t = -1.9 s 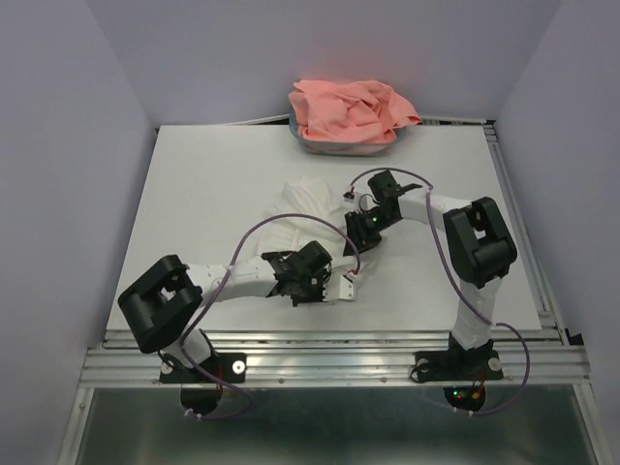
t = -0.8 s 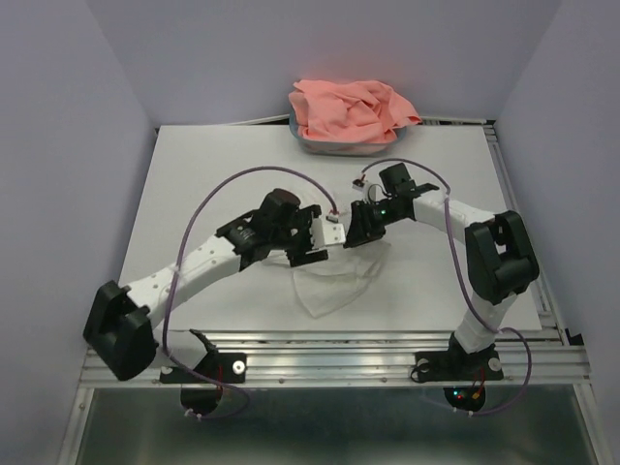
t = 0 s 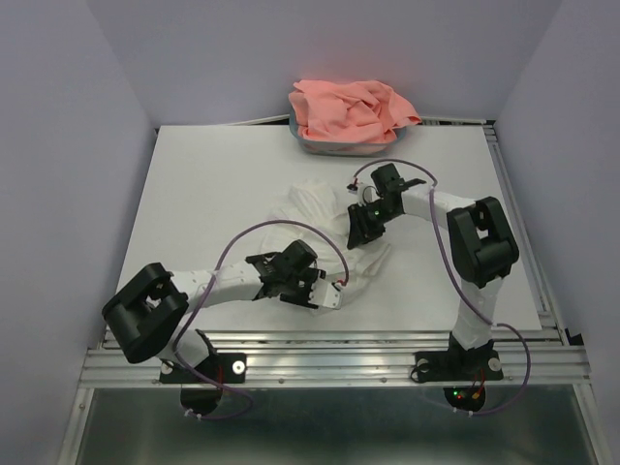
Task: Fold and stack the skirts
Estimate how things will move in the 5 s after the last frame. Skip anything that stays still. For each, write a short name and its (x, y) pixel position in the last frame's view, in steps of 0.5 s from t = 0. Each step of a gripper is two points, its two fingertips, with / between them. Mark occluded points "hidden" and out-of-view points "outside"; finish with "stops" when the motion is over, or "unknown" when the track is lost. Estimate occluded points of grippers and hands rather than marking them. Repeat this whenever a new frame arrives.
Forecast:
white skirt: (327, 240) (334, 236) (330, 246) (326, 254) (321, 249) (315, 241) (310, 233) (308, 227) (305, 220) stops
robot's left gripper: (305, 281)/(302, 293) (318, 248)/(318, 248) (338, 232)/(338, 232) (342, 242)/(342, 242) (331, 250)/(331, 250) (325, 242)/(321, 255) (309, 180)/(314, 199) (282, 202)/(293, 229) (318, 252)/(321, 283) (320, 259)/(323, 283) (316, 269)/(316, 269)
robot's right gripper: (348, 248)/(353, 246) (348, 252)/(352, 251) (347, 255)/(352, 254) (375, 235)/(380, 235) (382, 257)/(386, 254) (362, 261)/(365, 259) (345, 269)/(348, 268) (341, 256)/(344, 254) (331, 204)/(335, 202) (317, 221)/(321, 221) (319, 239)/(322, 238)

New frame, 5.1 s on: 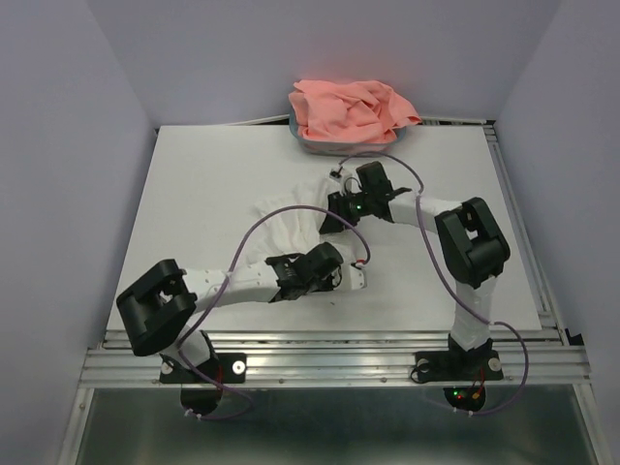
white skirt: (302, 223) (318, 257) (328, 276) (331, 278) (332, 278) (333, 277) (332, 274) (331, 273) (330, 272) (330, 271) (327, 265)
robot's left gripper: (317, 274)/(317, 274) (323, 293)/(323, 293) (334, 269)/(334, 269) (333, 247)/(333, 247) (332, 258)/(332, 258) (330, 262)/(330, 262) (336, 241)/(336, 241) (329, 236)/(334, 250) (314, 186)/(334, 214) (299, 215)/(320, 231) (282, 202)/(305, 215)
robot's right gripper: (318, 231)/(324, 228) (302, 193)/(307, 190) (306, 244)/(306, 244) (300, 254)/(300, 254) (301, 246)/(302, 246) (330, 212)/(330, 212) (326, 256)/(326, 256) (335, 234)/(338, 234) (360, 176)/(368, 175) (324, 260)/(331, 267) (318, 258)/(328, 266)

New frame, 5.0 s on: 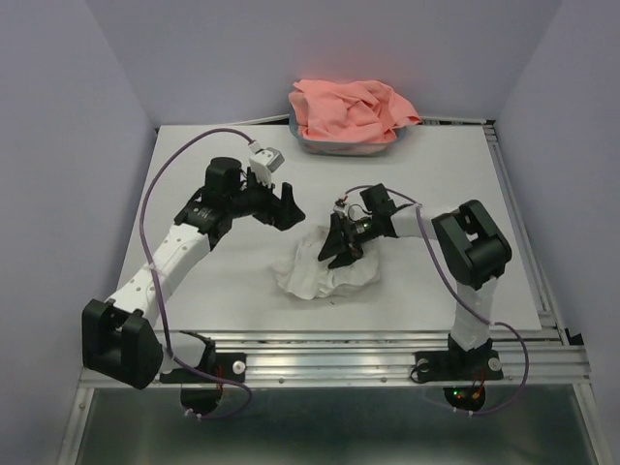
white skirt: (327, 265) (330, 265) (327, 264) (379, 243) (424, 235) (461, 227) (469, 224) stops
robot's left gripper: (282, 202)/(305, 215) (243, 178)/(274, 191) (230, 175)/(262, 187) (236, 179)/(267, 194) (246, 183)/(273, 199) (245, 177)/(273, 193) (240, 162)/(270, 174) (252, 161)/(279, 173) (250, 170)/(278, 182) (248, 176)/(276, 188) (245, 177)/(273, 189)
robot's right gripper: (318, 258)/(328, 266) (321, 234)/(334, 230) (321, 264)/(341, 256) (417, 242)/(442, 236) (448, 237)/(474, 230) (447, 225)/(475, 217) (439, 164)/(469, 159) (358, 167)/(383, 160) (328, 125)/(353, 120) (327, 127)/(332, 126) (341, 88)/(341, 88)

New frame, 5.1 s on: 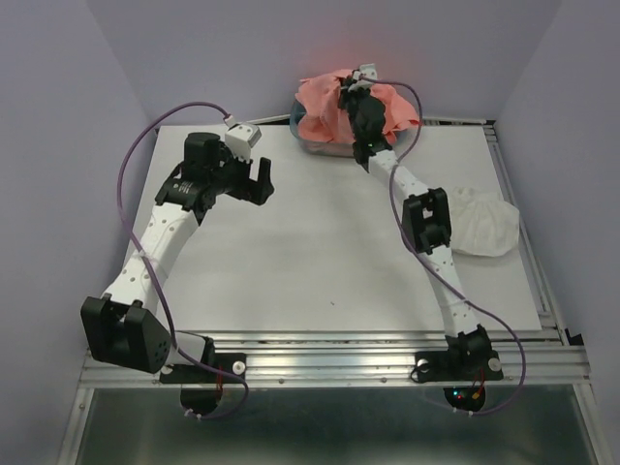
pink pleated skirt: (352, 110) (385, 57) (370, 150) (360, 205) (355, 241) (353, 258) (353, 258) (353, 260) (354, 263) (354, 268) (347, 277)
robot's left gripper: (244, 177)/(272, 189) (229, 172)/(259, 181) (224, 170)/(254, 181) (211, 169)/(243, 180) (225, 180)/(251, 197) (261, 208)/(280, 222) (262, 214)/(279, 220) (246, 232)/(250, 233) (246, 195)/(265, 206) (276, 228)/(277, 229) (227, 254)/(233, 262)
robot's right gripper: (345, 73)/(345, 73) outside (358, 24)/(358, 24) (323, 128)/(323, 128) (372, 264)/(383, 252) (354, 243)/(364, 229) (302, 288)/(308, 267) (305, 266)/(305, 266) (372, 235)/(372, 235) (401, 246)/(401, 246) (389, 273)/(389, 273)

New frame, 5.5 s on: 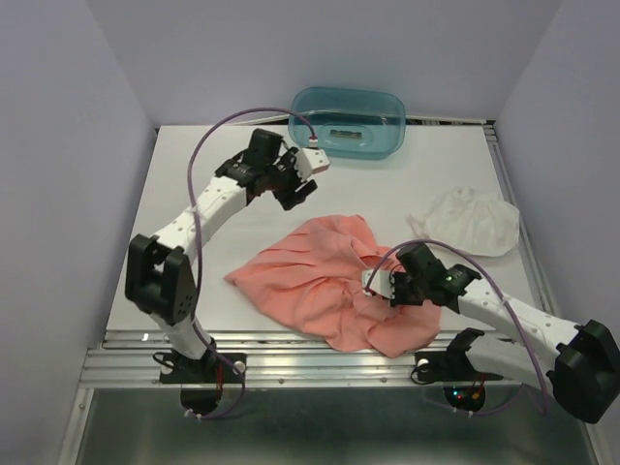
pink pleated skirt: (339, 287) (335, 283) (328, 276) (318, 258) (327, 259) (335, 270) (336, 273) (337, 273) (337, 273) (337, 272) (329, 238)
robot's left gripper: (297, 181)/(307, 201) (349, 231)/(350, 255) (330, 223)/(330, 223) (290, 233)/(290, 233) (305, 246)/(305, 246) (330, 259)/(330, 259) (299, 216)/(308, 221) (319, 262)/(321, 281) (339, 291)/(331, 320) (331, 296)/(331, 297) (279, 217)/(279, 217)
robot's right gripper: (397, 293)/(397, 293) (399, 289)/(399, 289) (398, 279)/(398, 279) (385, 215)/(385, 215) (394, 240)/(394, 240) (393, 243)/(393, 243) (400, 246)/(400, 246) (397, 258)/(397, 258) (397, 261)/(397, 261) (399, 258)/(399, 258) (402, 219)/(402, 219)

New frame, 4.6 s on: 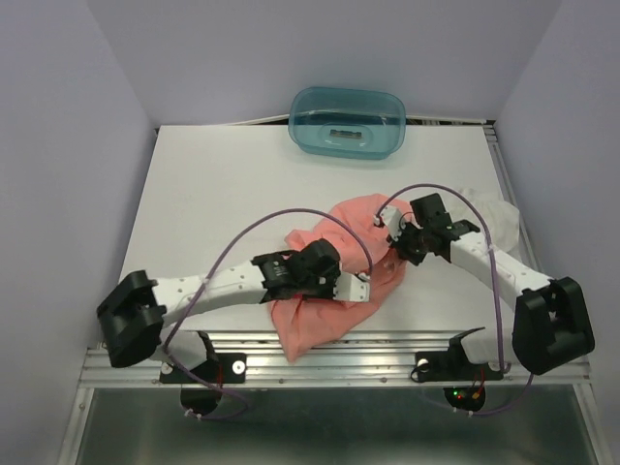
pink pleated skirt: (337, 272) (326, 228) (314, 177) (306, 151) (315, 223) (310, 232) (310, 232) (310, 232) (312, 228) (311, 226) (308, 226)
robot's left gripper: (327, 283)/(327, 283) (269, 209)/(269, 209) (258, 183)/(258, 183) (236, 100)/(236, 100) (219, 219)/(243, 250) (237, 221)/(248, 234) (296, 235)/(306, 259) (304, 250)/(309, 267) (285, 204)/(285, 204) (284, 246)/(284, 247) (284, 275)/(286, 297)
robot's right gripper: (400, 255)/(400, 255) (402, 205)/(402, 205) (394, 167)/(394, 167) (390, 74)/(390, 74) (397, 250)/(408, 216) (377, 208)/(383, 195) (368, 233)/(375, 222) (383, 265)/(398, 252) (383, 265)/(398, 252) (379, 249)/(391, 237) (365, 232)/(374, 223)

